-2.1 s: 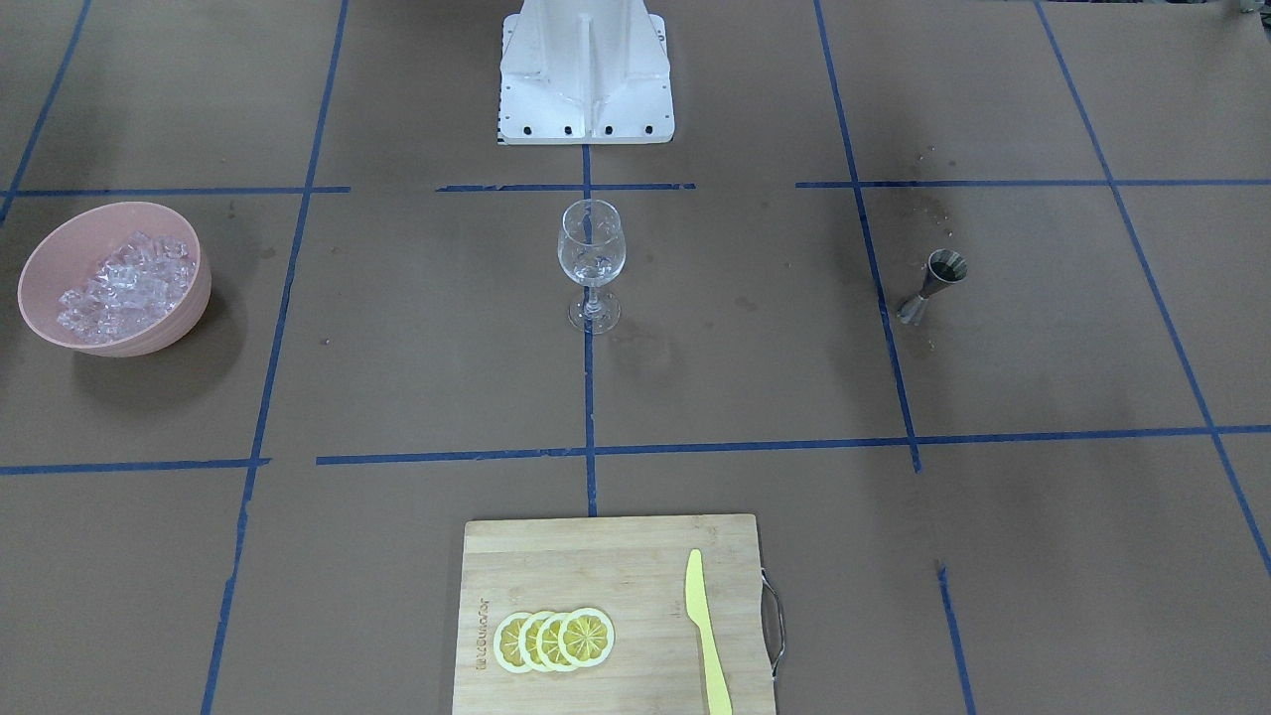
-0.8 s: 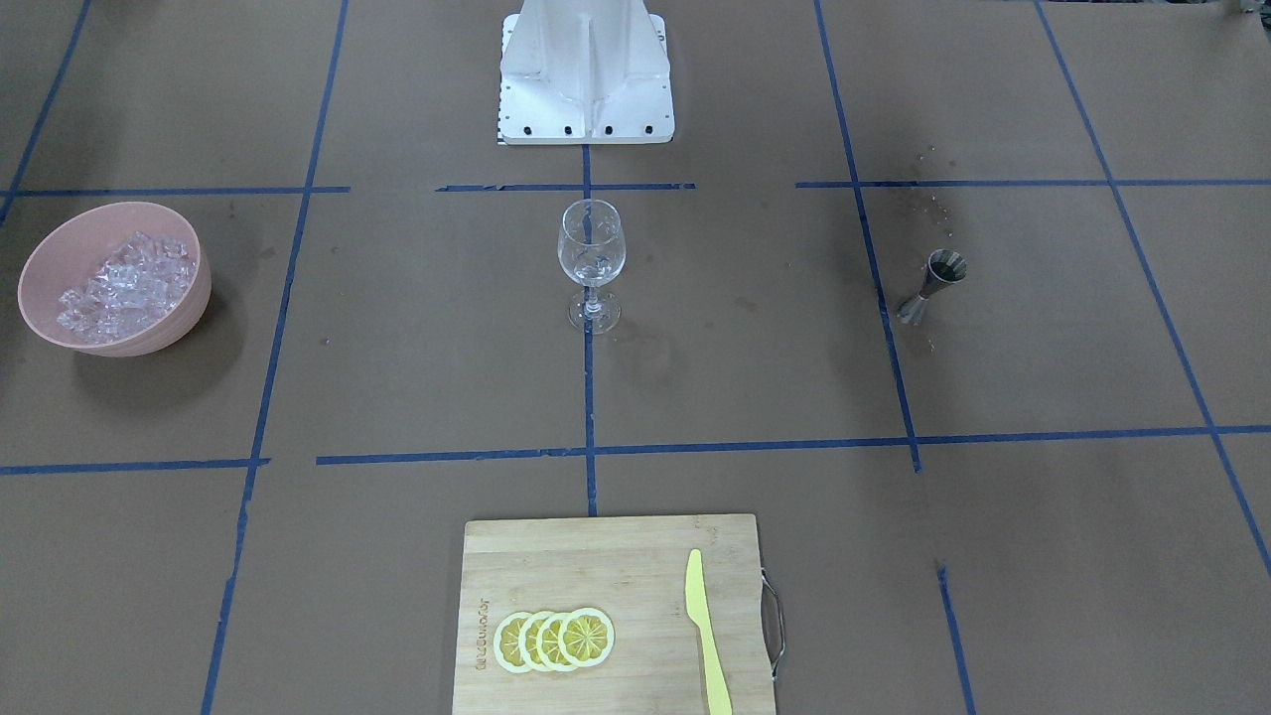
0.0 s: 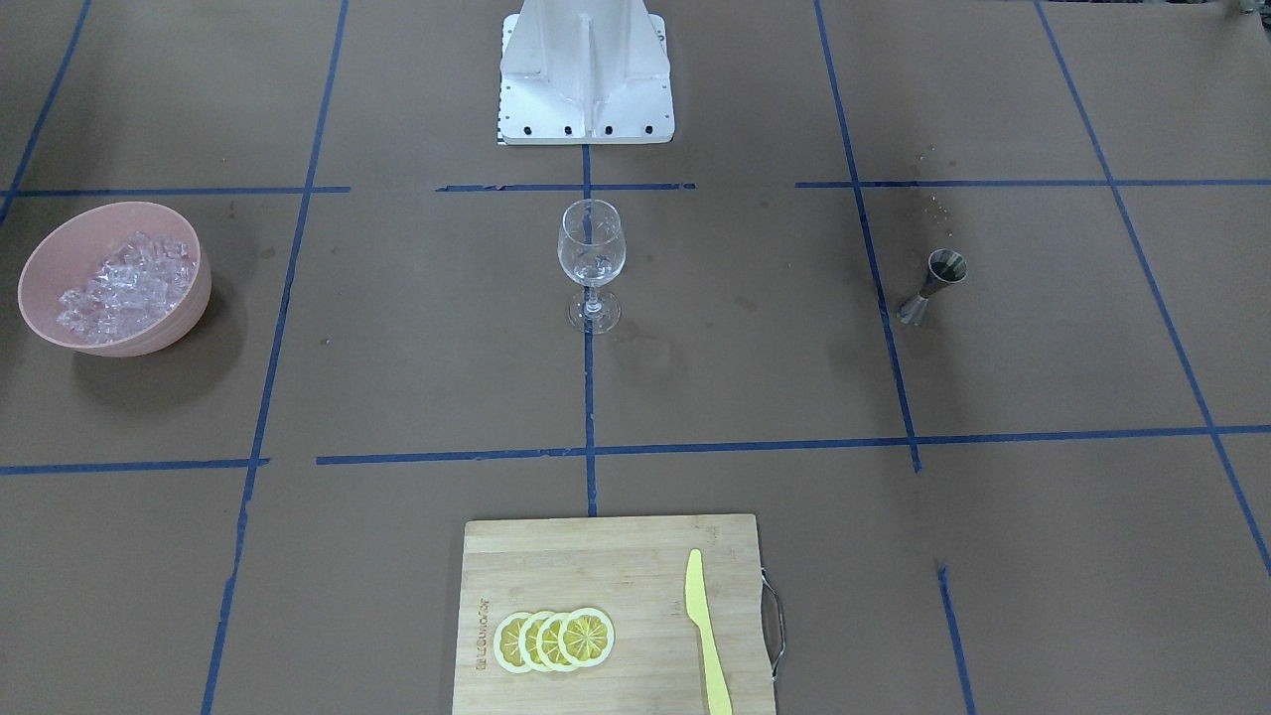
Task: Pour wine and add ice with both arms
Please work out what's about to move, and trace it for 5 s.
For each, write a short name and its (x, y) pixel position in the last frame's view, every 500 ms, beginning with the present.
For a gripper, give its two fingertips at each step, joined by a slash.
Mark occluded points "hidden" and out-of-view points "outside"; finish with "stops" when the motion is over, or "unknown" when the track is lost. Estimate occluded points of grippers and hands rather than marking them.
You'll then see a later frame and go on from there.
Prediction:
robot's left gripper: outside outside/(1183, 250) (1169, 279)/(1081, 248) (1079, 271)/(997, 254) (1006, 271)/(933, 257) (983, 279)/(913, 266) (973, 301)/(905, 291) (965, 309)/(904, 301) (942, 309)/(903, 303) stops

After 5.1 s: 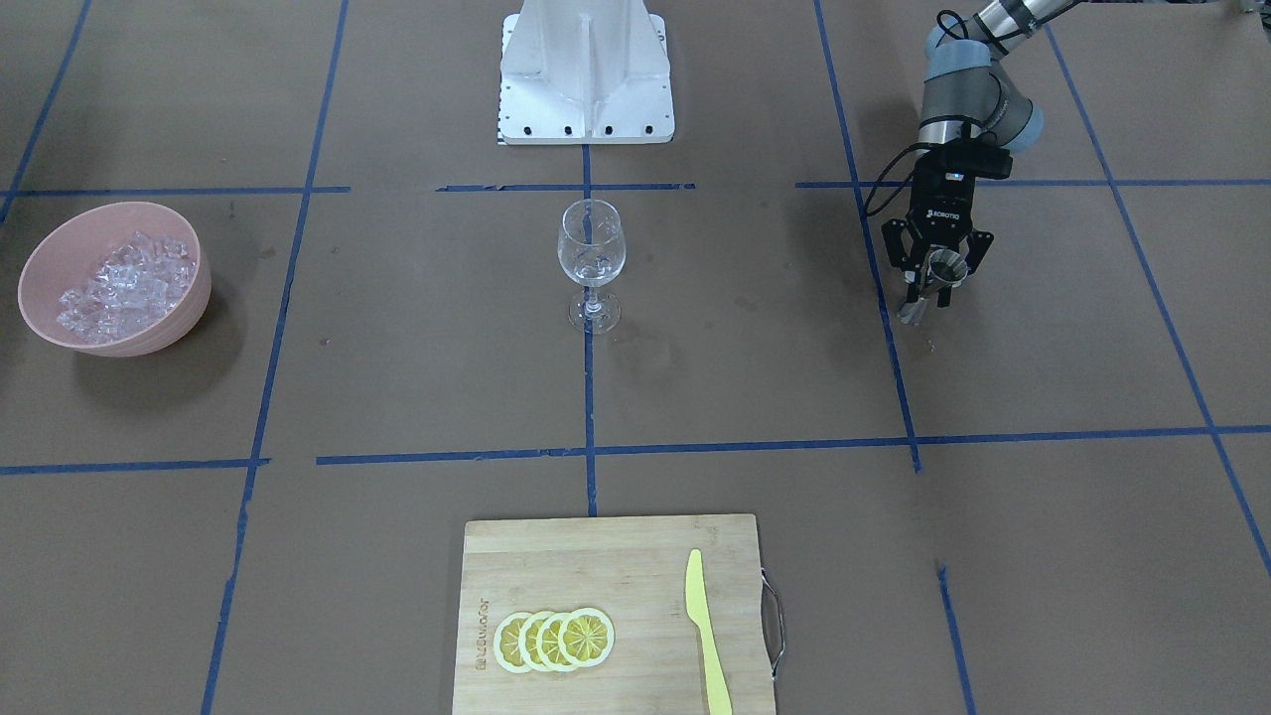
steel jigger: (931, 286) (935, 282) (919, 266) (890, 250) (824, 240) (768, 237) (712, 234) (661, 232) stops
robot's left gripper: (945, 308)/(912, 303) (938, 306)/(920, 303) (937, 296)/(919, 293) (889, 273)/(871, 268) (824, 267)/(806, 262) (739, 262)/(722, 257) (679, 260)/(662, 257) (667, 259)/(653, 257) (661, 256)/(649, 256) (659, 250)/(650, 253) (665, 248)/(659, 253)

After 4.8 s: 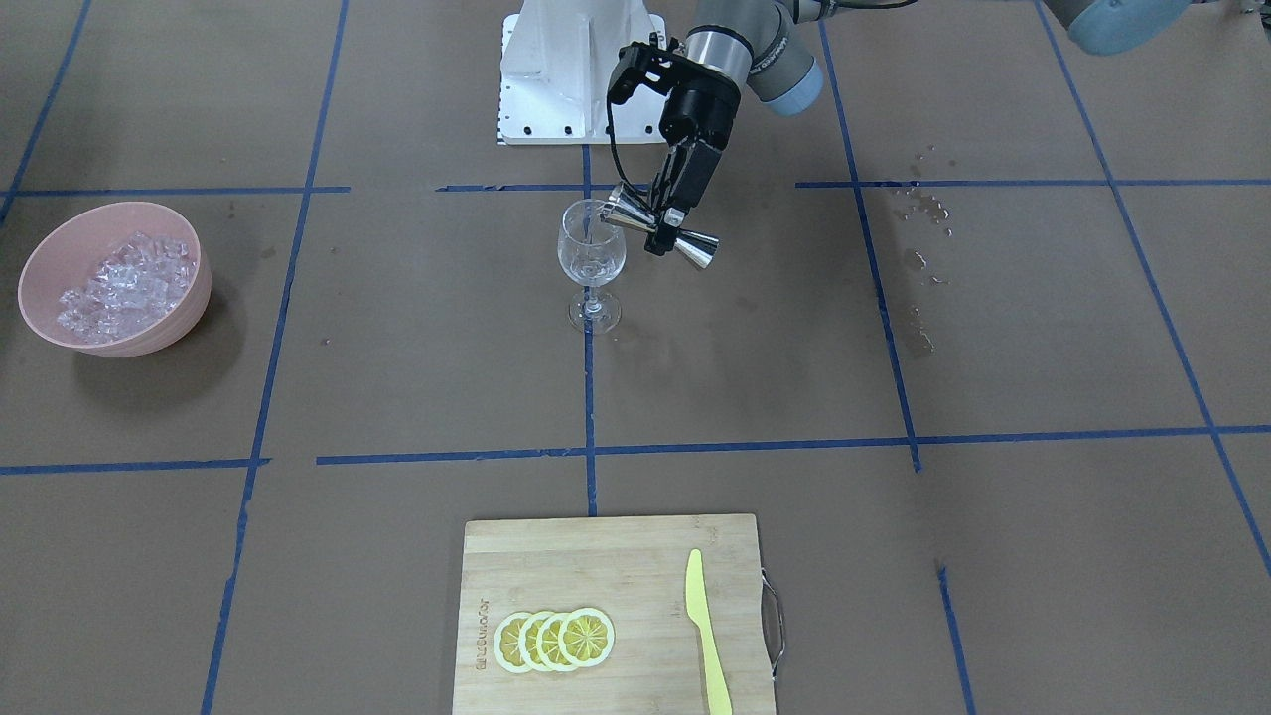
steel jigger: (659, 228) (660, 224) (661, 220) (666, 209) (685, 193) (785, 198) (868, 208) (932, 223) (997, 238) (985, 255) (971, 273)
robot's left gripper: (663, 249)/(656, 253) (666, 246)/(662, 252) (666, 239)/(665, 247) (661, 228)/(662, 237) (680, 216)/(674, 224) (744, 237)/(731, 238) (905, 218)/(887, 215) (944, 237)/(926, 231) (999, 268)/(981, 264) (999, 285)/(982, 282) (974, 303)/(958, 300)

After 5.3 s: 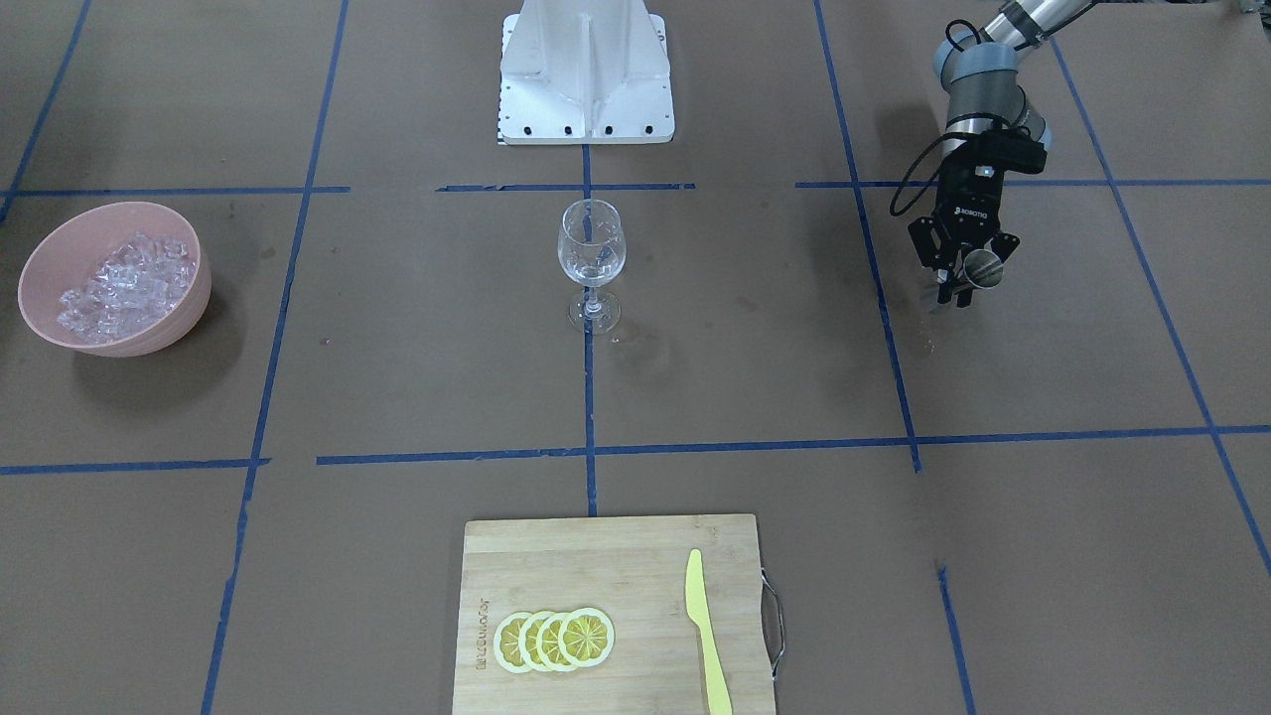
steel jigger: (963, 282) (946, 284) (929, 286) (926, 281) stops
robot's left gripper: (962, 308)/(947, 305) (945, 309)/(930, 306) (931, 308)/(916, 305) (926, 307)/(910, 304) (923, 304)/(903, 300) (929, 303)/(900, 296) (959, 295)/(906, 286) (979, 276)/(912, 265) (978, 278)/(907, 260) (1052, 330)/(972, 309) (1213, 381)/(1110, 367)

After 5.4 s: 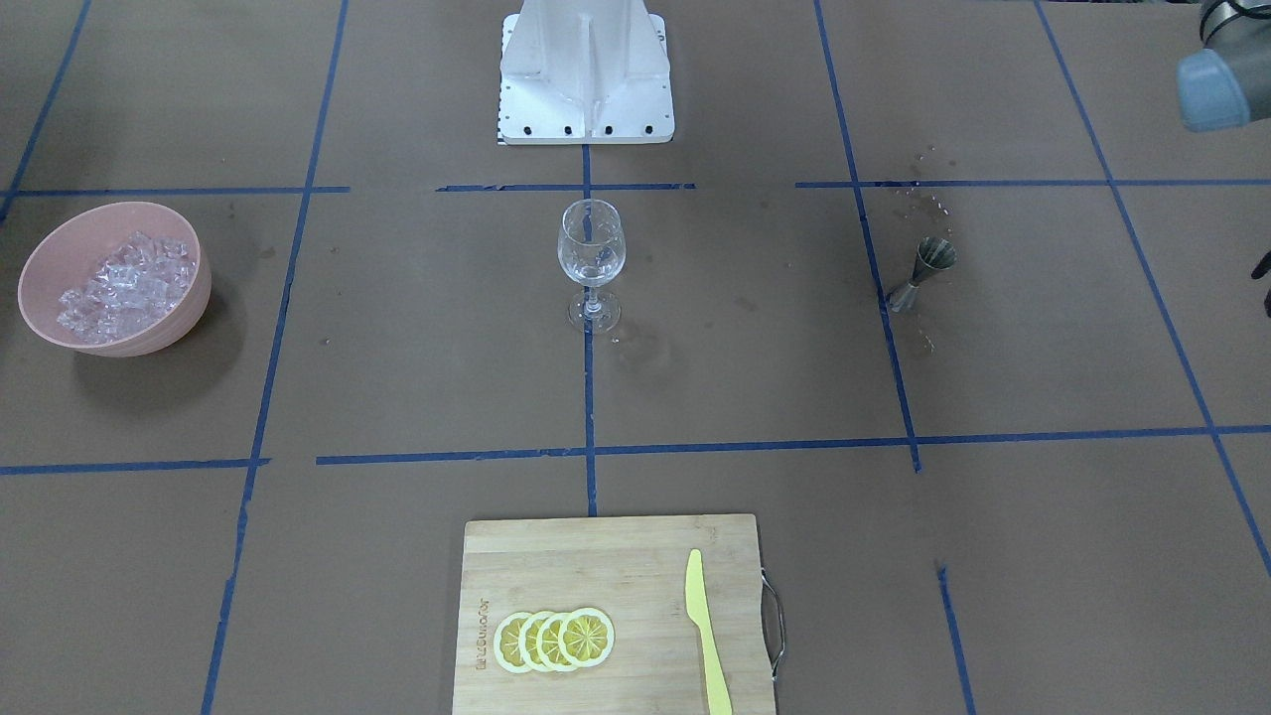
clear ice cube: (125, 274) (125, 274) (125, 274) (125, 274) (125, 274) (125, 274) (126, 274) (127, 273) (129, 272) (265, 248) (406, 224)
robot's right gripper: outside outside outside outside (63, 266)/outside (145, 274)/(77, 283) (156, 277)/(107, 283) (156, 277)/(114, 282) (147, 277)/(126, 280) (199, 263)/(176, 266) (396, 247)/(371, 248)

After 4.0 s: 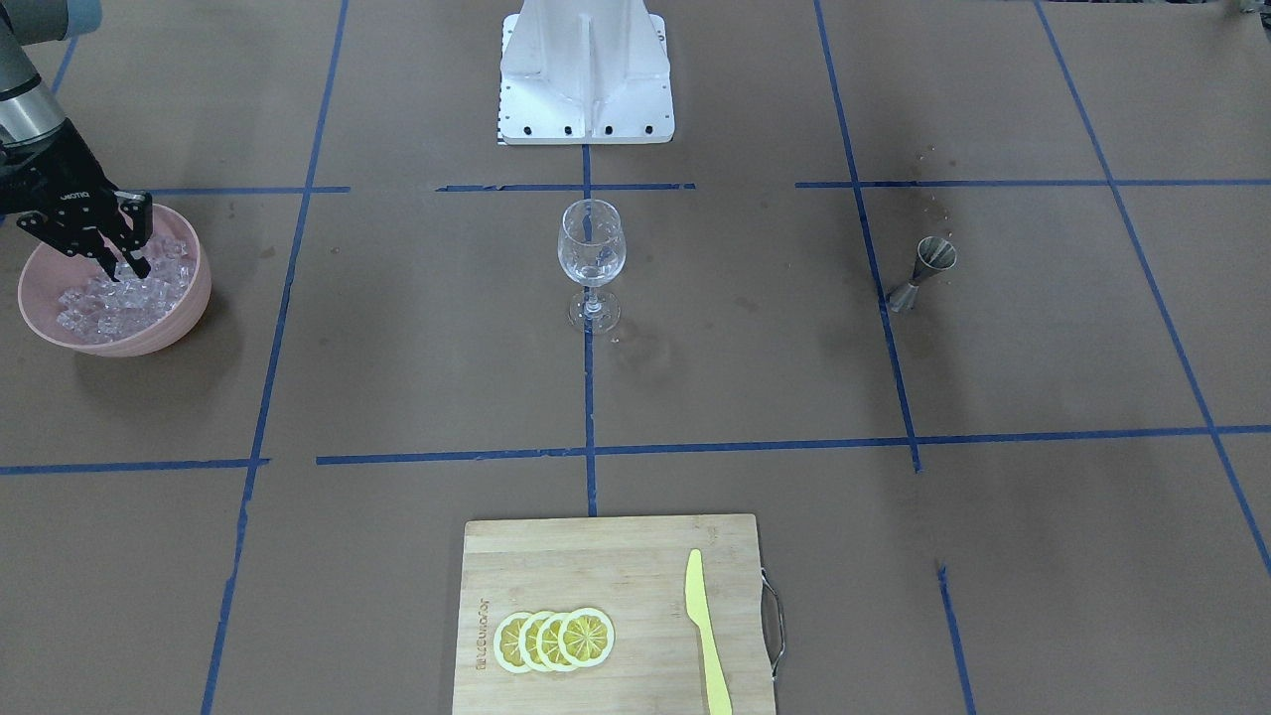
clear ice cube: (129, 272) (270, 248) (410, 223) (526, 204) (561, 203) (582, 203) (592, 207) (591, 231) (590, 255) stops
robot's right gripper: (147, 276)/(126, 279) (203, 264)/(179, 266) (403, 245)/(378, 246) (557, 211)/(533, 213) (585, 211)/(561, 212) (597, 209)/(574, 211) (605, 211)/(582, 213) (621, 208)/(564, 214) (611, 213)/(529, 220) (420, 295)/(327, 308) (68, 325)/outside

